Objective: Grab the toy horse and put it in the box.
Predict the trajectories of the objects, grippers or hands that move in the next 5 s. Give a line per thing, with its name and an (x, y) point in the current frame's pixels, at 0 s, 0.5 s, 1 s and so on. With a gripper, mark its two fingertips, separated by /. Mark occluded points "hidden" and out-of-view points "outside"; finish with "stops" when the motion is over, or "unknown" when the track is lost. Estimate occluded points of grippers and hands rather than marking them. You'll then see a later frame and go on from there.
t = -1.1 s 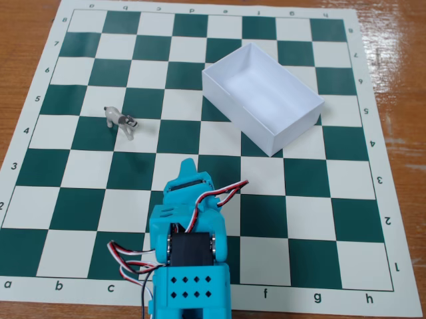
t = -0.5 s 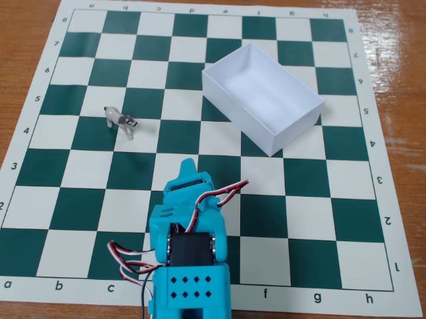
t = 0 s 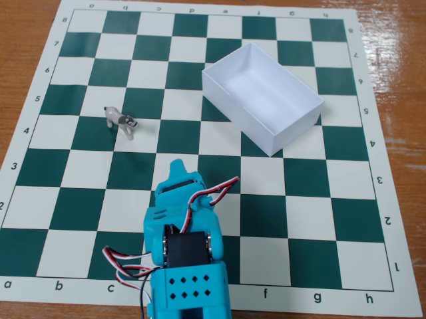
grey toy horse: (120, 120) (120, 120) (120, 120) (120, 120) (120, 120) (120, 120) (120, 120) (119, 120) (115, 120) (158, 107) (212, 91)
gripper: outside/(207, 309) outside (169, 247)/(204, 237) (144, 190)/(182, 189) (126, 184)/(161, 183) (130, 179)/(166, 183) (135, 177)/(170, 184) (138, 183)/(171, 187) (137, 187)/(141, 187) (146, 182)/(148, 182) (191, 186)/(193, 186)

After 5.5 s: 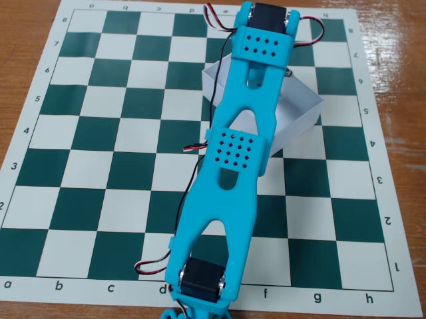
grey toy horse: (266, 74) (259, 97) (258, 102) stops
gripper: (223, 192)/(225, 192) (223, 195)/(242, 198) (186, 238)/(218, 225) outside/(217, 282) (200, 298)/(226, 256) outside/(215, 296) outside/(215, 299) outside stops

